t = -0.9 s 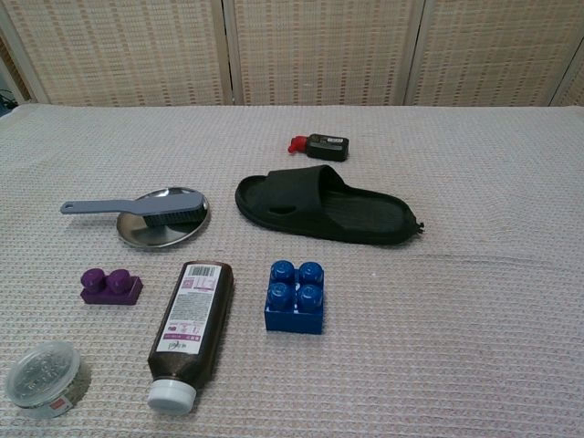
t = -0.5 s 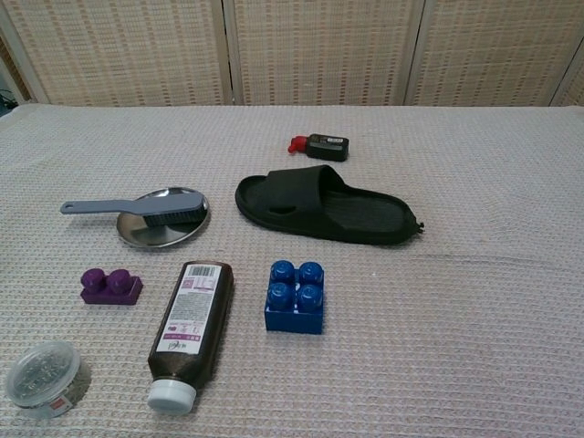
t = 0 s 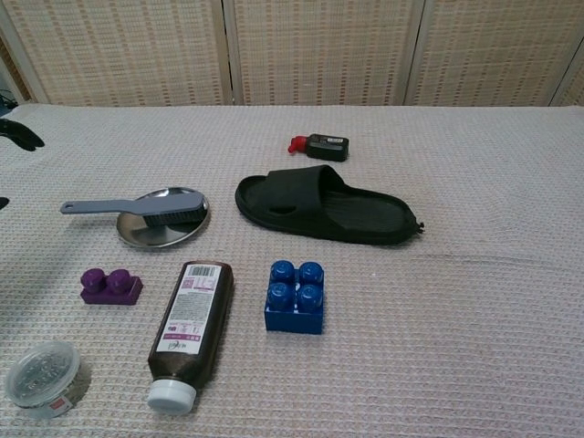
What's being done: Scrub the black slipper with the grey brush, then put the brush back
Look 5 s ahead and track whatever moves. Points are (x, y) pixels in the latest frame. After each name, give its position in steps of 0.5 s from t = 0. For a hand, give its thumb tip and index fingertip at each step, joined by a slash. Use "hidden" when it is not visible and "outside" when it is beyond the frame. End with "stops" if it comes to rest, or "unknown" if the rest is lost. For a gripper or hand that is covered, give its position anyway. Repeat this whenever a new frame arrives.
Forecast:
grey brush: (144, 208) (144, 208) (144, 208) (144, 208) (145, 210) (143, 205) (141, 194) (142, 176) (166, 173) (226, 172) (257, 177)
left robot hand: (7, 201)/(43, 145) (110, 212)/(135, 168) (138, 220)/(160, 184) (151, 225)/(175, 189) (160, 221)/(176, 193) (162, 215)/(172, 191) (158, 203)/(169, 177) (158, 185)/(171, 157) (182, 183)/(195, 154) (239, 184)/(253, 156) (265, 190)/(284, 162)
right robot hand: outside outside outside outside outside outside (582, 235)/(537, 170) (429, 237)/(378, 197) (405, 248)/(354, 215) (404, 254)/(351, 220) (406, 255)/(352, 221)

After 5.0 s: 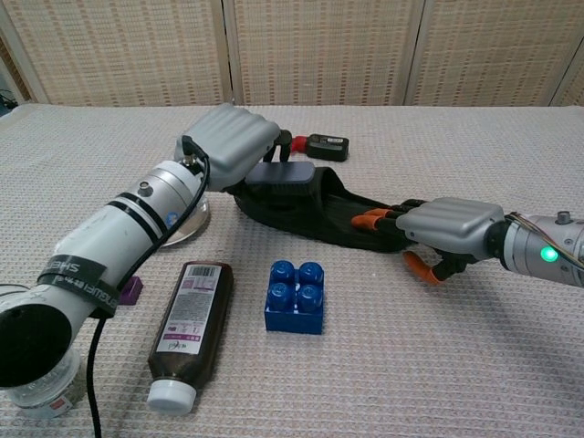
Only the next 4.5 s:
grey brush: (257, 177) (267, 195) (255, 185) (278, 193) (249, 183) (258, 183) (186, 202) (156, 209) stops
left robot hand: (265, 190)/(284, 162) (275, 208)/(293, 179) (263, 199)/(281, 172) (286, 206)/(305, 178) (257, 195)/(275, 168) (266, 197)/(285, 169) (192, 216)/(210, 189) (163, 223)/(185, 194) (161, 223)/(194, 177) (74, 211)/(105, 137)
right robot hand: (406, 255)/(352, 221) (408, 255)/(353, 222) (410, 255)/(354, 223) (411, 255)/(355, 224) (414, 255)/(358, 224) (413, 255)/(358, 224) (431, 232)/(371, 178) (441, 223)/(379, 159) (451, 221)/(389, 156) (533, 214)/(480, 146)

